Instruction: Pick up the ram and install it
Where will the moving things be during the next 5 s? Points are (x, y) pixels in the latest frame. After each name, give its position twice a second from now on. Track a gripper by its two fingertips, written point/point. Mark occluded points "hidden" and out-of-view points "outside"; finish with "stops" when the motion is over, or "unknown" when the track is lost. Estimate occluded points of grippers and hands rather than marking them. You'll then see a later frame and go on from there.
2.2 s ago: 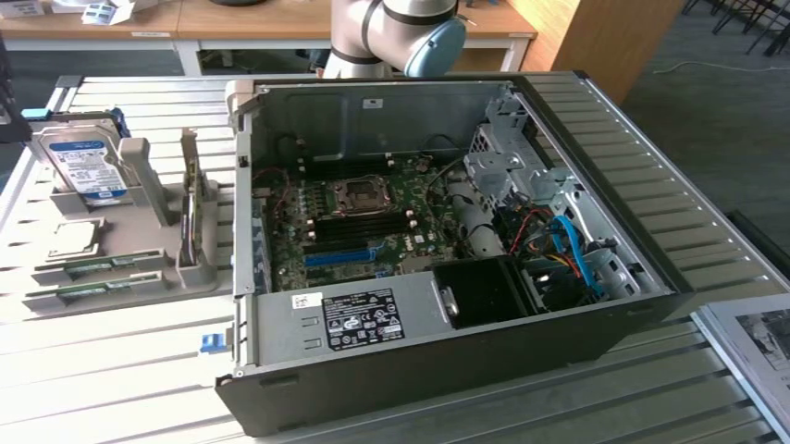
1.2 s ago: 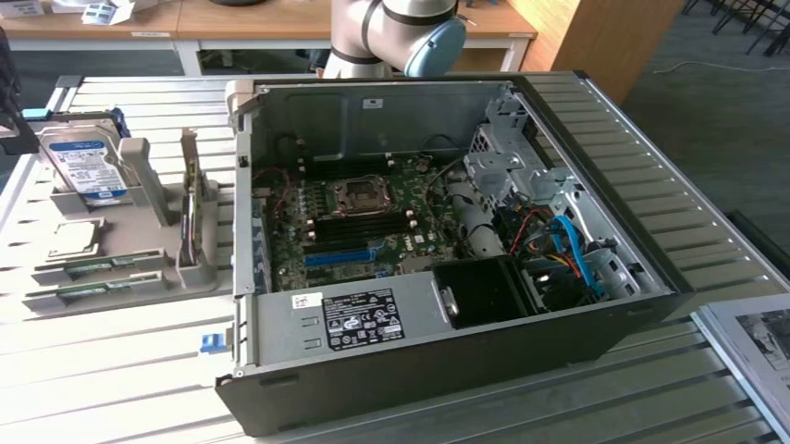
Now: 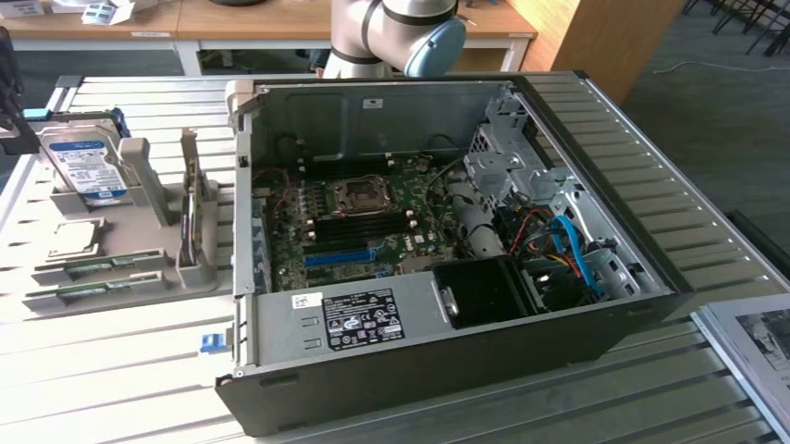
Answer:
black robot gripper: (22, 153)/(26, 148) (27, 158)/(30, 153) (32, 164)/(35, 159) (36, 170)/(39, 165) (40, 176)/(42, 171) (43, 183)/(46, 178) (48, 189)/(50, 184) (52, 195)/(55, 190) (56, 200)/(59, 195) (59, 205)/(61, 200) (62, 209)/(64, 204)

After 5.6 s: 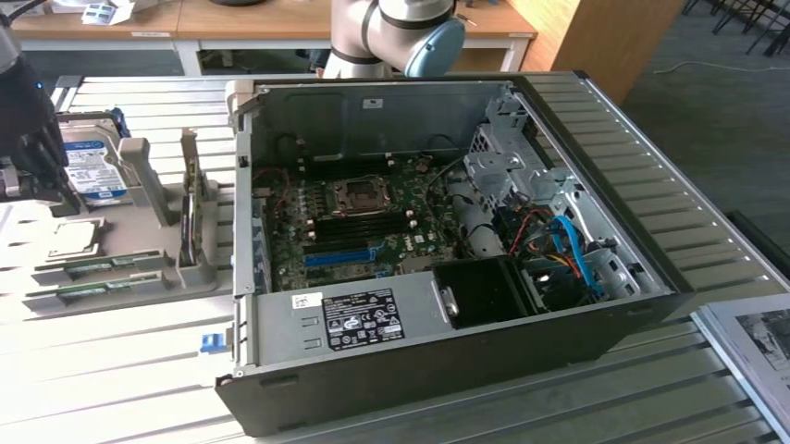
black robot gripper: (65, 215)/(68, 210) (66, 215)/(68, 210) (66, 215)/(69, 210) (66, 215)/(69, 210) (66, 216)/(69, 211) (65, 220)/(68, 215) (65, 220)/(67, 215) (63, 224)/(66, 219) (62, 229)/(64, 224) (59, 236)/(62, 231) (57, 243)/(59, 238)

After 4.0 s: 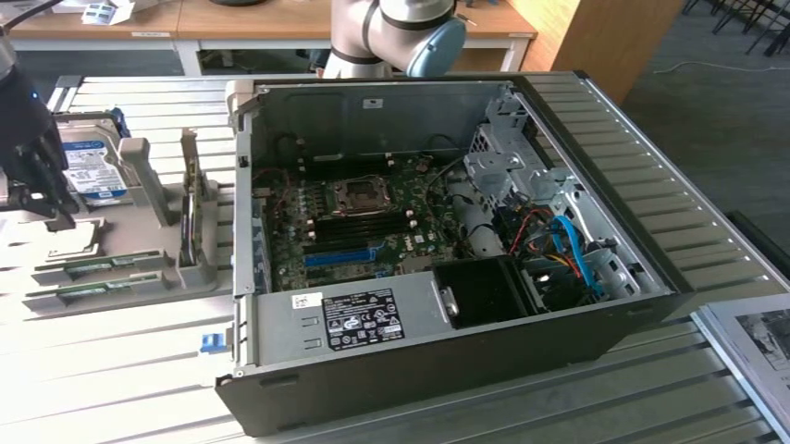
black robot gripper: (62, 229)/(64, 224) (59, 236)/(62, 231) (57, 243)/(59, 238) (54, 250)/(57, 245) (56, 254)/(58, 249) (60, 258)/(62, 253) (64, 261)/(67, 257) (68, 266)/(70, 261) (71, 270)/(74, 265) (74, 274)/(77, 269) (77, 277)/(79, 273)

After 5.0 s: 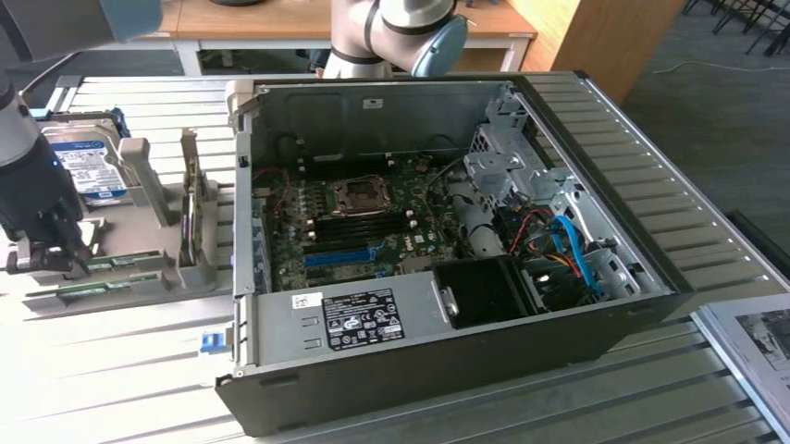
black robot gripper: (77, 277)/(79, 273) (77, 278)/(79, 274) (77, 279)/(80, 275) (77, 280)/(80, 275) (78, 282)/(81, 277) (80, 284)/(82, 279) (82, 287)/(84, 282) (83, 290)/(86, 284) (87, 291)/(90, 285) (93, 291)/(95, 284) (99, 290)/(100, 284)

